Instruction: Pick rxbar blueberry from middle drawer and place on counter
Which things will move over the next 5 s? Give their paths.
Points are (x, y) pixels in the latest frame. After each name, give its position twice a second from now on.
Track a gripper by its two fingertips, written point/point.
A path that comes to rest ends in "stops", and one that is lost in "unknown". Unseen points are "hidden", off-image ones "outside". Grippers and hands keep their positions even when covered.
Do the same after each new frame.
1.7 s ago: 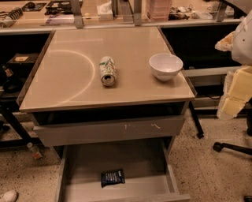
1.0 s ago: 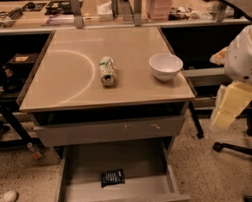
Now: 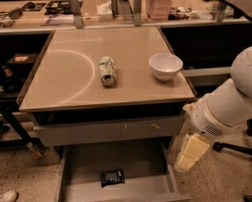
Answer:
robot gripper with yellow fingers: (180, 170)/(183, 108) (172, 178)/(175, 117) (165, 182)/(169, 124) (159, 185)/(164, 129) (154, 187)/(159, 134) (146, 190)/(152, 140) (143, 193)/(149, 145) (141, 194)/(146, 147) (136, 192)/(142, 148) (133, 191)/(139, 149) (132, 192)/(137, 150)

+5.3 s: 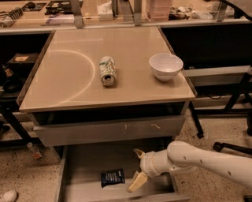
robot gripper with yellow fingers: (129, 191)/(134, 150) (124, 190)/(130, 150) (122, 191)/(127, 150) (120, 190)/(125, 150) (118, 191)/(122, 151) (115, 193)/(119, 154) (114, 193)/(117, 154) (111, 193)/(114, 154) (109, 196)/(113, 156) (108, 194)/(112, 160) (106, 186)/(109, 164)

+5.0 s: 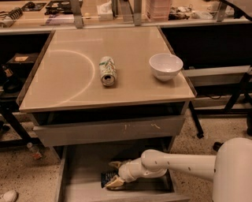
dark blue rxbar snack bar: (113, 178) (114, 179) (115, 180) (114, 179) (114, 178) (114, 176) (113, 174) (111, 172) (108, 168) (105, 166) (100, 162)
robot gripper with yellow fingers: (106, 186)/(109, 164) (105, 183)/(107, 169) (105, 184)/(107, 172) (105, 183)/(107, 171) (104, 181)/(106, 169) (104, 179)/(107, 167) (102, 176)/(106, 164) (100, 173)/(104, 161) (96, 170)/(100, 157) (93, 167)/(97, 154) (86, 164)/(91, 150)

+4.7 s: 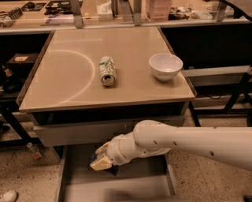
dark blue rxbar snack bar: (104, 165) (98, 161) (93, 157) (90, 153) (85, 140) (81, 128) (81, 123) (79, 106) (75, 91) (71, 85) (67, 84)
robot gripper with yellow fingers: (91, 166)/(96, 153) (83, 163)/(89, 149) (78, 160)/(84, 145) (73, 156)/(80, 140) (67, 145)/(73, 129) (63, 134)/(69, 117) (63, 128)/(69, 111) (61, 111)/(66, 96) (58, 95)/(63, 82) (54, 90)/(59, 77) (51, 88)/(56, 75)

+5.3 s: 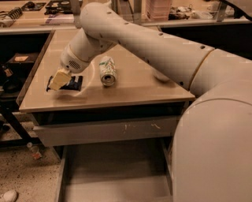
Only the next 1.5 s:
dark blue rxbar snack bar: (65, 83) (62, 86) stops
robot gripper with yellow fingers: (50, 87)/(55, 75) (47, 90)/(52, 78) stops

